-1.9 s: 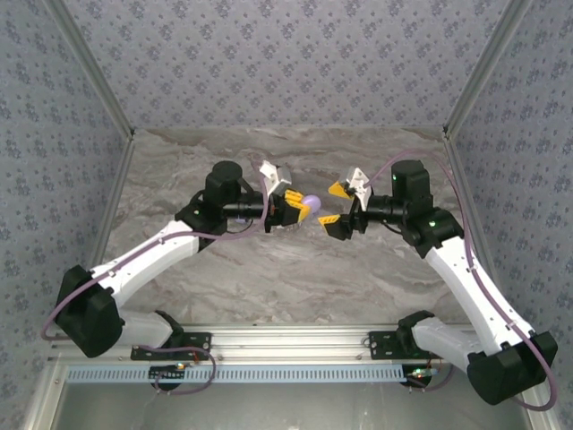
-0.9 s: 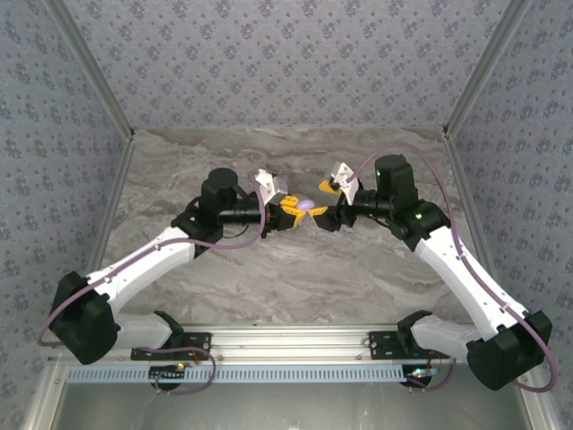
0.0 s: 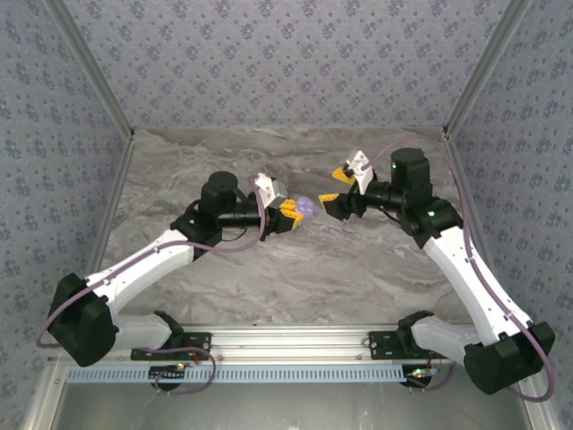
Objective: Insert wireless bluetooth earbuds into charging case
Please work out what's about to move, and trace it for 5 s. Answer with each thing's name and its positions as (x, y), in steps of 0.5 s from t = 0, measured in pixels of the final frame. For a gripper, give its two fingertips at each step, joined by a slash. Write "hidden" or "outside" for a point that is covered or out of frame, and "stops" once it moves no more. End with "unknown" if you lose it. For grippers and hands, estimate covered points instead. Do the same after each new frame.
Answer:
robot's left gripper: (303, 208)/(304, 213) (293, 209)/(295, 213) (292, 208)/(295, 213) (293, 209)/(295, 213) (292, 208)/(294, 213) (291, 208)/(294, 213) (300, 204)/(302, 208) (310, 206)/(312, 209) (313, 203)/(315, 206) stops
robot's right gripper: (320, 195)/(334, 173) (340, 200)/(358, 196) (341, 216)/(355, 216) (339, 215)/(350, 215) (338, 219)/(348, 218) (340, 218)/(346, 217) (344, 186)/(351, 185) (332, 180)/(338, 180) (318, 187)/(324, 186) (316, 191)/(322, 190) (316, 192)/(322, 192)

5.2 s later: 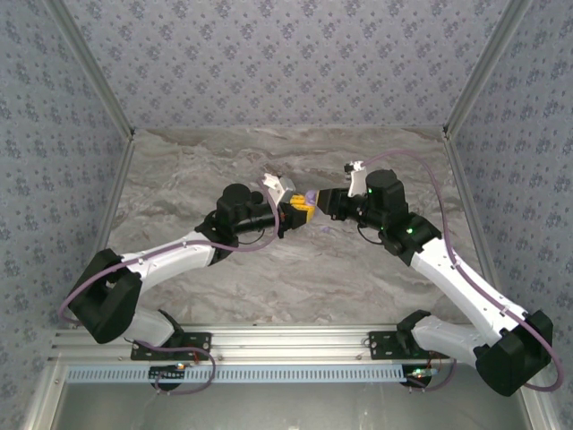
round purple charging case: (311, 201) (311, 200) (305, 198) (299, 197) (292, 195) (283, 196) (279, 197) stops
robot's left gripper: (313, 201)/(316, 205) (313, 201)/(316, 205) (313, 200)/(315, 203) (313, 199)/(315, 202) (291, 195)/(294, 199) (283, 196)/(286, 199) (279, 199)/(282, 202) stops
robot's right gripper: (316, 192)/(322, 191) (317, 188)/(323, 188) (316, 188)/(323, 187) (315, 191)/(326, 189) (332, 201)/(348, 202) (320, 227)/(337, 226) (320, 226)/(336, 224) (327, 232)/(342, 229) (322, 226)/(333, 224) stops

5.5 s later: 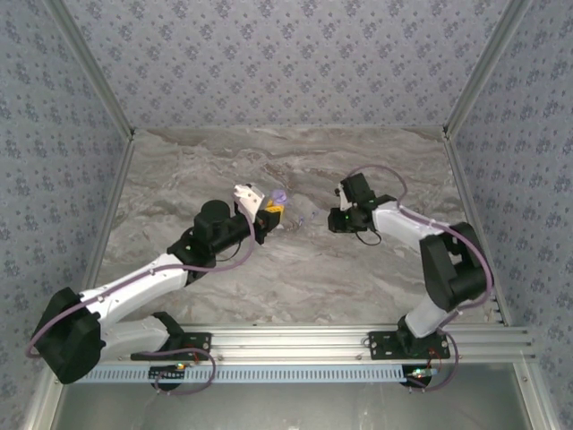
round purple charging case: (278, 199) (292, 199) (306, 199) (312, 197) stops
robot's left gripper: (279, 201)/(283, 204) (296, 202)/(299, 205) (313, 199)/(316, 203) (315, 198)/(318, 201) stops
robot's right gripper: (332, 223)/(337, 223) (338, 184)/(343, 183) (322, 183)/(327, 182) (316, 186)/(322, 184) (315, 187)/(321, 185) (316, 189)/(322, 187) (312, 187)/(326, 182) (320, 182)/(334, 179) (317, 186)/(330, 184) stops

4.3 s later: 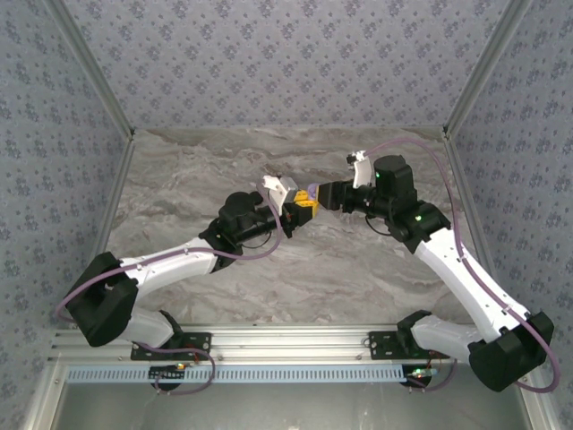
robot's right gripper: (317, 187)/(330, 185) (320, 188)/(333, 186) (321, 189)/(335, 186) (322, 185)/(338, 181) (317, 191)/(332, 187) (320, 191)/(336, 187) (321, 187)/(337, 183) (321, 186)/(337, 183) (320, 185)/(338, 182) (313, 190)/(326, 183) (306, 195)/(317, 185)

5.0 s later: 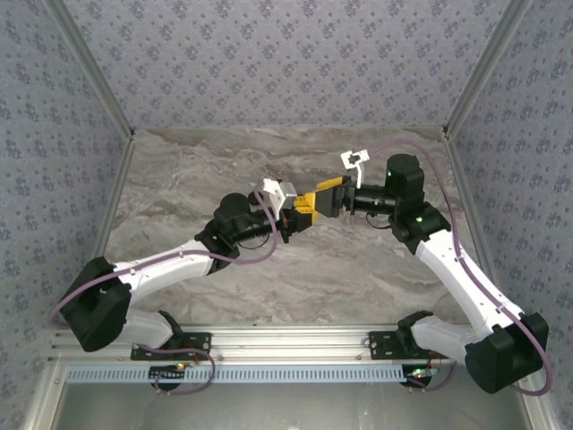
round purple charging case: hidden hidden hidden (296, 189) (304, 199) (304, 200) (304, 200) (304, 200) hidden hidden hidden
robot's left gripper: (318, 201)/(321, 205) (318, 200)/(320, 204) (286, 183)/(290, 185) (297, 185)/(301, 185) (307, 196)/(310, 195) (301, 195)/(313, 192) (282, 171)/(297, 169) (215, 179)/(241, 174) (182, 192)/(207, 180) (168, 202)/(191, 187) (168, 208)/(192, 193)
robot's right gripper: (306, 195)/(317, 185) (310, 199)/(323, 187) (337, 182)/(363, 177) (340, 188)/(363, 186) (340, 191)/(364, 188) (341, 195)/(366, 193) (355, 195)/(386, 195) (332, 206)/(361, 202) (261, 211)/(281, 189) (235, 221)/(244, 197) (234, 230)/(241, 208)

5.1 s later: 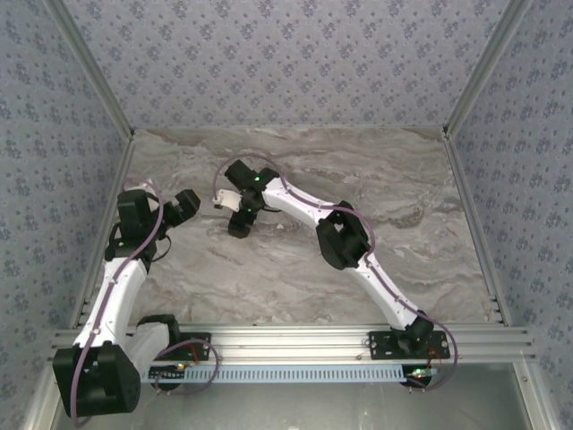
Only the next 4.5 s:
round purple charging case: hidden hidden hidden (257, 202) (259, 201) (259, 201) (261, 198) (265, 193) (272, 194) (278, 196)
robot's left gripper: (168, 208)/(192, 193) (168, 208)/(192, 193) (168, 209)/(192, 194) (181, 209)/(202, 197) (231, 196)/(244, 192) (253, 202)/(261, 199) (260, 200)/(262, 200) (264, 194)/(266, 195) (274, 194)/(276, 197) (278, 196)/(280, 200)
robot's right gripper: (234, 230)/(241, 209) (238, 231)/(243, 212) (238, 226)/(242, 213) (251, 219)/(256, 206) (259, 205)/(264, 189) (259, 204)/(264, 188) (257, 206)/(262, 189) (277, 202)/(291, 174) (293, 193)/(309, 170) (287, 196)/(300, 174)

